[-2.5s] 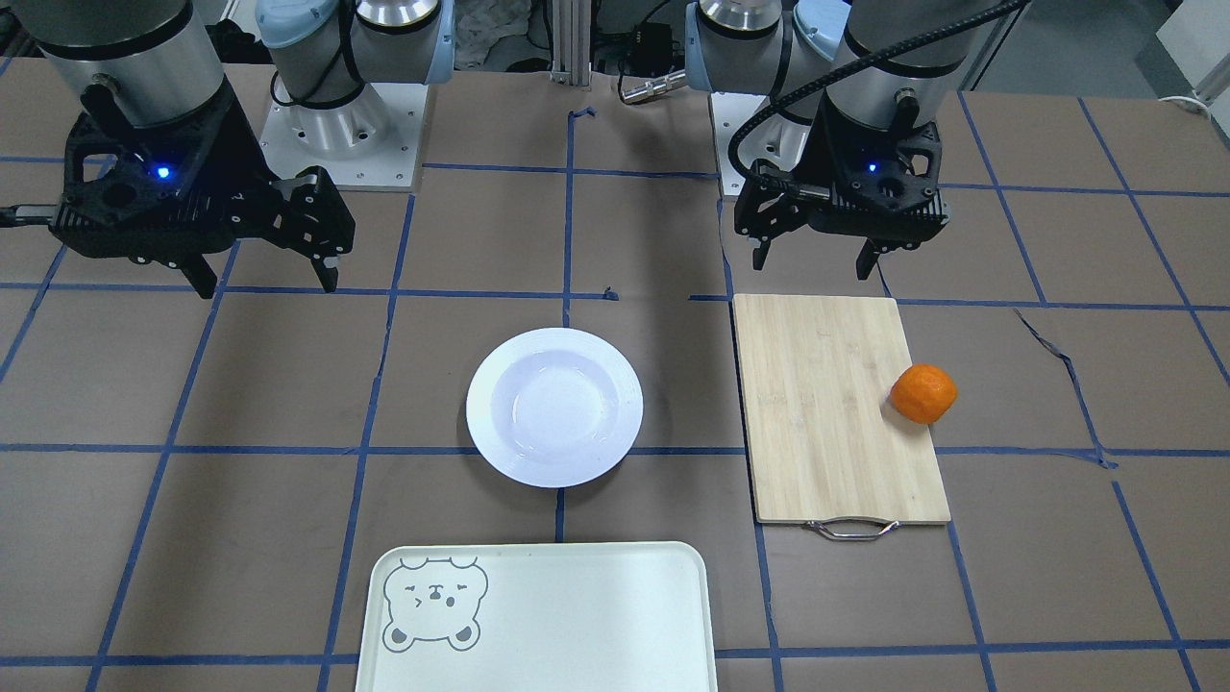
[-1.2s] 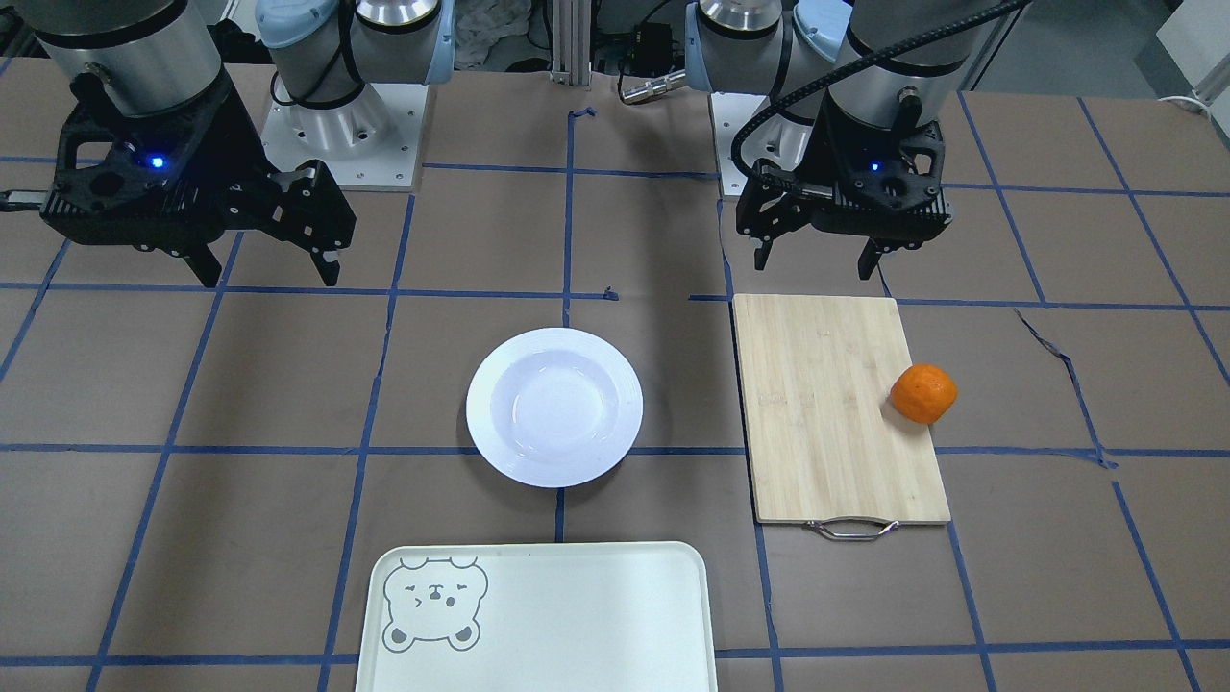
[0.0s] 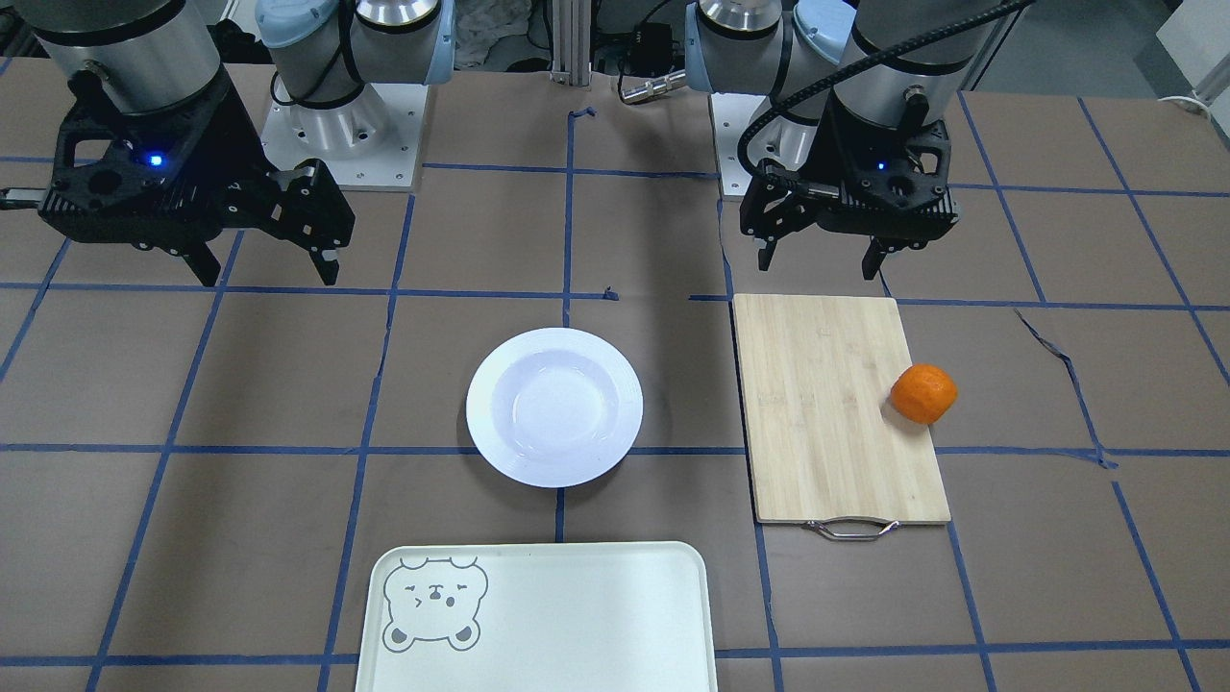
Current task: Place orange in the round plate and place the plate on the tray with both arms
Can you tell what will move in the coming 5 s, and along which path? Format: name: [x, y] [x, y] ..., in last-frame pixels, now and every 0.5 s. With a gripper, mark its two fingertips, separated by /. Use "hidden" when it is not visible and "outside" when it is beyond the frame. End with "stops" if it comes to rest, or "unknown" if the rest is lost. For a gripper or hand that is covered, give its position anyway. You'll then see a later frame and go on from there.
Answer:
orange: [922, 394] [922, 394] [922, 394] [922, 394] [922, 394] [920, 398] [916, 405] [911, 412] [846, 411] [718, 399] [611, 389]
robot's left gripper: [861, 272]/[768, 265] [908, 302]/[820, 303] [954, 345]/[874, 345] [979, 353]/[911, 368] [964, 356]/[902, 375] [965, 374]/[903, 393] [953, 381]/[910, 395] [958, 392]/[917, 403] [900, 408]/[853, 414] [737, 390]/[688, 385] [615, 382]/[570, 376]

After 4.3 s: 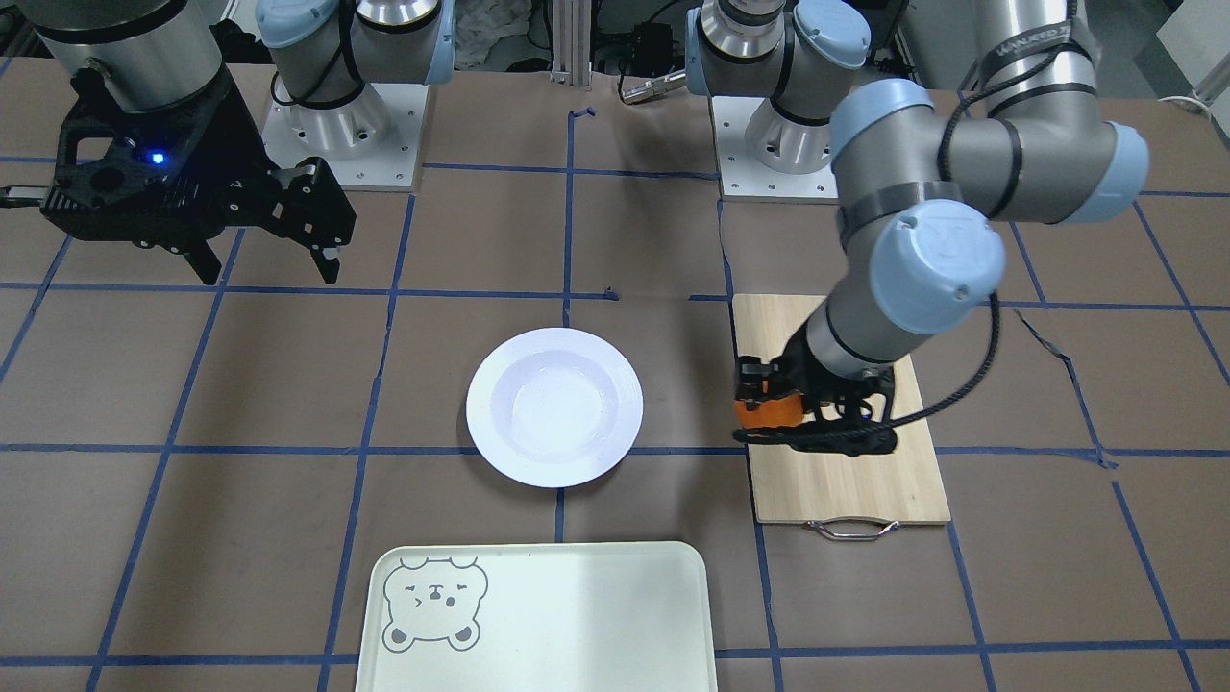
orange: [771, 406] [639, 388] [582, 393] [535, 401] [519, 404] stops
robot's left gripper: [807, 401]/[758, 400] [652, 378]/[604, 372] [596, 387]/[552, 382] [612, 397]/[540, 389] [737, 372]/[655, 365] [874, 304]/[783, 294] [889, 273]/[795, 262] stops
robot's right gripper: [329, 275]/[219, 276] [329, 274]/[220, 275] [330, 274]/[220, 275] [329, 280]/[220, 281] [363, 307]/[270, 314] [424, 371]/[351, 380] [471, 359]/[412, 371] [501, 341]/[447, 355] [525, 354]/[474, 366] [541, 359]/[489, 370] [536, 372]/[489, 380]

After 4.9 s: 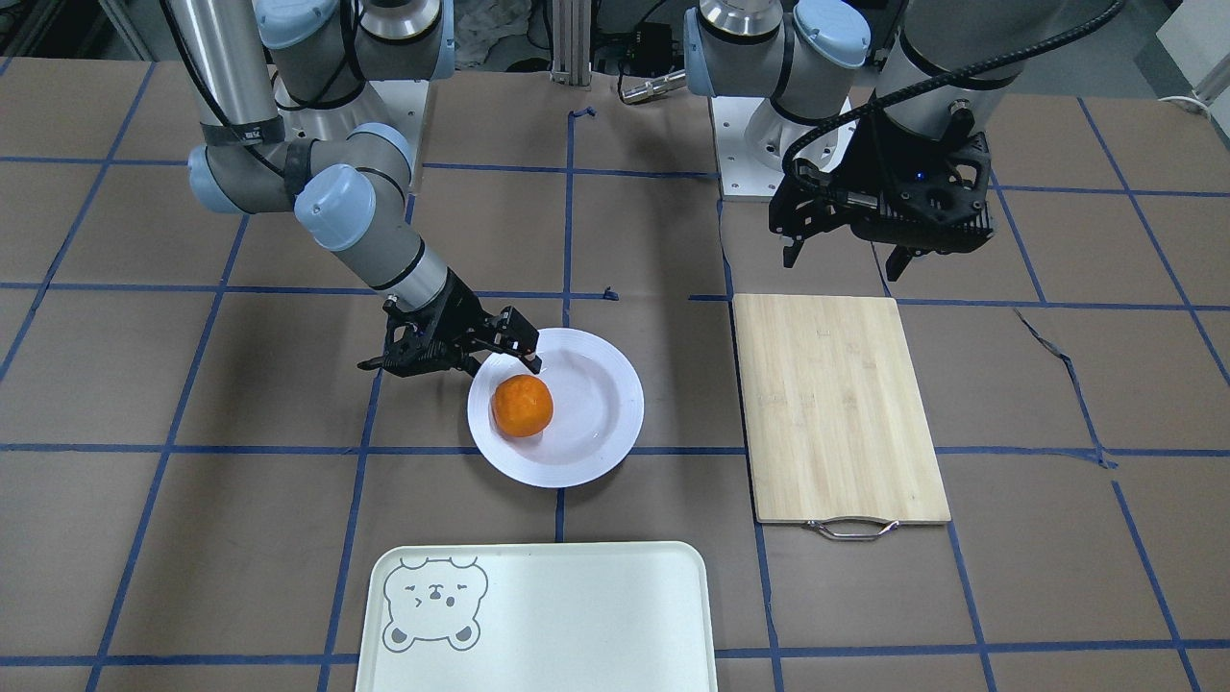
orange: [521, 406] [525, 403] [530, 401] [534, 398] [555, 389] [577, 381] [584, 396] [586, 437] [582, 531] [581, 622] [586, 665]
white round plate: [555, 406] [557, 404] [559, 402] [561, 400] [558, 406] [555, 413] [552, 421] [545, 460] [533, 552] [530, 622] [538, 657]
robot's right gripper: [537, 369]/[487, 378] [537, 373]/[492, 380] [526, 379]/[505, 382] [514, 382]/[507, 383] [510, 393]/[507, 393] [508, 395]/[505, 395] [510, 398]/[507, 398] [500, 421]/[497, 421] [483, 538]/[480, 537] [479, 637]/[476, 636] [478, 640]/[472, 638]

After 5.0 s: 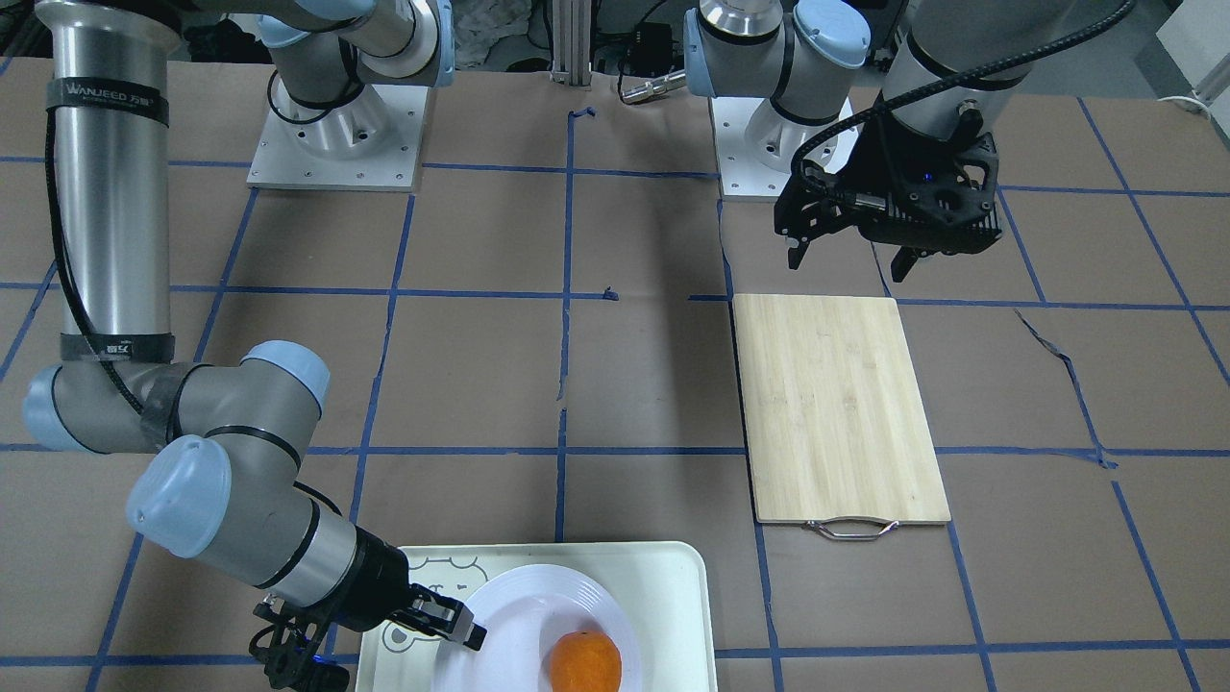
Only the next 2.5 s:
orange: [586, 665] [560, 663] [535, 661] [509, 659] stops
robot's right gripper: [479, 640]/[472, 638] [427, 661]/[387, 649] [346, 615]/[269, 601] [339, 468]/[241, 455] [345, 306]/[234, 295] [340, 252]/[228, 249]

